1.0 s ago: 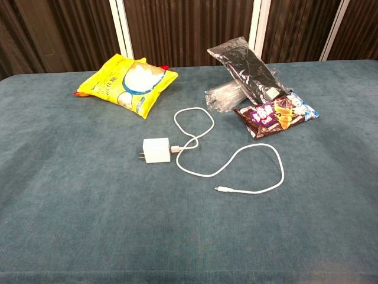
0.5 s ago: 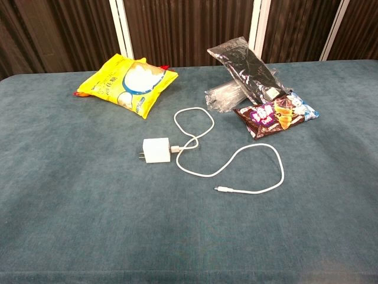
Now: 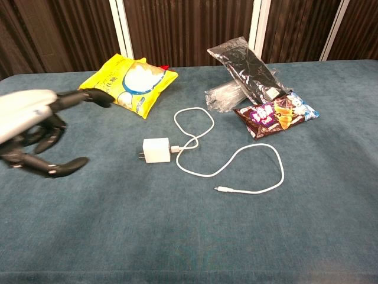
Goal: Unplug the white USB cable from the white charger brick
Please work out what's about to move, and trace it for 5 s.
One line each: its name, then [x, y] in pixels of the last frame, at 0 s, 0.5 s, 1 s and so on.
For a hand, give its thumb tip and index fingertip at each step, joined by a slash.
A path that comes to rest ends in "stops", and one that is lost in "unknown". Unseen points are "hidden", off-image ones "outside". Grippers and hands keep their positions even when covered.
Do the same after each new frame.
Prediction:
white charger brick: [157, 150] [157, 150] [157, 150] [157, 150] [156, 152] [160, 147] [160, 138] [160, 130] [162, 127] [167, 126] [169, 124]
left hand: [87, 160]/[113, 99] [133, 158]/[151, 115] [151, 157]/[162, 123] [159, 165]/[168, 139] [155, 161]/[158, 141] [161, 157]/[160, 136] [160, 148]/[161, 121] [160, 141]/[160, 112] [163, 138]/[162, 109] [167, 137]/[166, 107] [169, 136]/[168, 106]
right hand: outside outside outside outside outside outside [338, 115]/[321, 71] [269, 107]/[262, 82] [233, 109]/[228, 96] [212, 114]/[206, 104] [198, 120]/[195, 109]

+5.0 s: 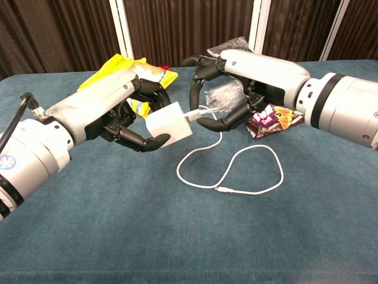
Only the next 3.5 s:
white charger brick: [169, 124] [168, 124] [165, 123] [150, 129] [133, 146] [133, 158] stops
white USB cable: [227, 152] [227, 151] [227, 151] [230, 150] [232, 151] [236, 151] stops
left hand: [169, 136]/[168, 106] [169, 135]/[168, 105] [165, 133]/[164, 104] [149, 139]/[151, 112] [132, 156]/[135, 132] [128, 163]/[136, 135] [115, 153]/[133, 108] outside
right hand: [197, 120]/[194, 109] [195, 115]/[193, 108] [196, 111]/[195, 106] [226, 106]/[225, 101] [265, 115]/[262, 109] [282, 134]/[273, 118] [297, 134]/[276, 86] outside

